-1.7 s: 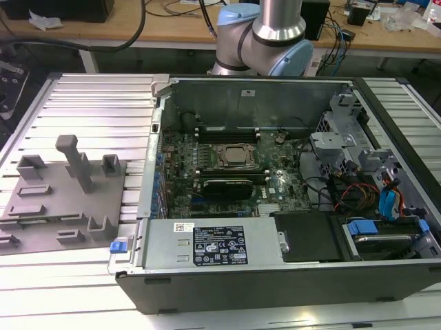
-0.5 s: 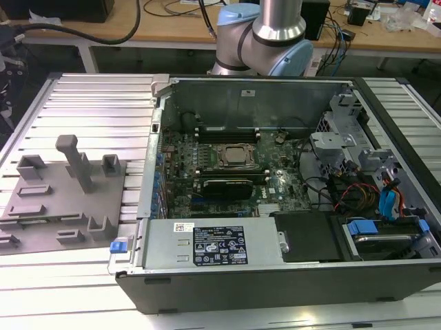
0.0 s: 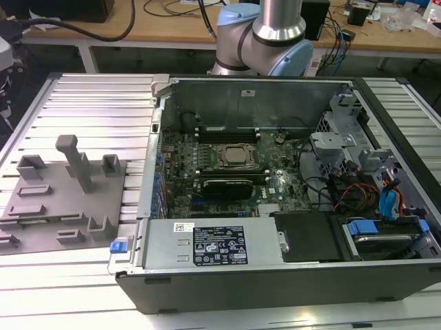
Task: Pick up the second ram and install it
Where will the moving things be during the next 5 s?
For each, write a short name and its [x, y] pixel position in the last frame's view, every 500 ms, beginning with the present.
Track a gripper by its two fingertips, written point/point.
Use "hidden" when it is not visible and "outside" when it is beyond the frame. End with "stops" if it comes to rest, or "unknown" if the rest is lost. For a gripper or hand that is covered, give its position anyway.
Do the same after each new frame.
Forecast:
black two-finger gripper: [14, 135]/[0, 140] [14, 135]/[0, 140] [13, 135]/[0, 141] [13, 135]/[0, 142] [12, 134]/[0, 142] [12, 134]/[0, 143] [12, 133]/[0, 143] [11, 131]/[1, 143] [11, 130]/[1, 143] [11, 129]/[1, 142] [13, 137]/[3, 149]

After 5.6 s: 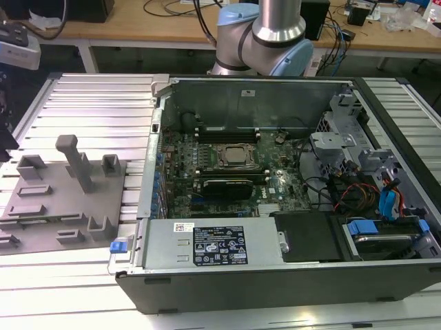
black two-finger gripper: [17, 147]/[8, 159] [19, 151]/[10, 164] [21, 156]/[12, 168] [23, 159]/[14, 172] [25, 163]/[16, 175] [27, 167]/[19, 179] [28, 168]/[20, 180] [30, 171]/[22, 184] [33, 177]/[25, 190] [35, 183]/[28, 196] [38, 189]/[31, 202]

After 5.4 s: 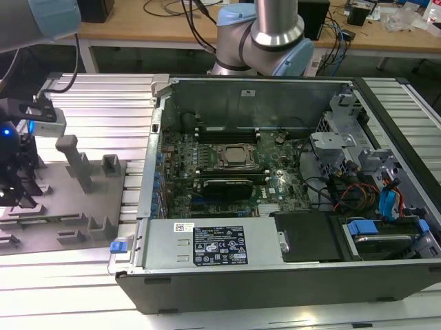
green RAM stick: [41, 221] [41, 221] [41, 221] [41, 221] [41, 221] [41, 221] [41, 221] [41, 221] [41, 221] [39, 218] [35, 213]
black two-finger gripper: [40, 194]/[33, 206] [42, 199]/[35, 212] [44, 204]/[37, 216] [45, 208]/[39, 220] [47, 211]/[41, 223] [49, 213]/[43, 225] [47, 217]/[44, 223] [47, 218]/[45, 221] [47, 218]/[45, 221] [45, 215]/[43, 219] [42, 210]/[40, 214]

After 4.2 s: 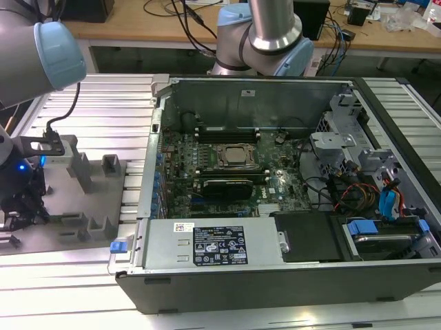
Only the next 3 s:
green RAM stick: [41, 221] [37, 216] [34, 212] [32, 209] [30, 206] stops
black two-finger gripper: [47, 218]/[45, 221] [44, 213]/[42, 217] [41, 209]/[39, 212] [38, 205]/[36, 209] [37, 204]/[35, 207] stops

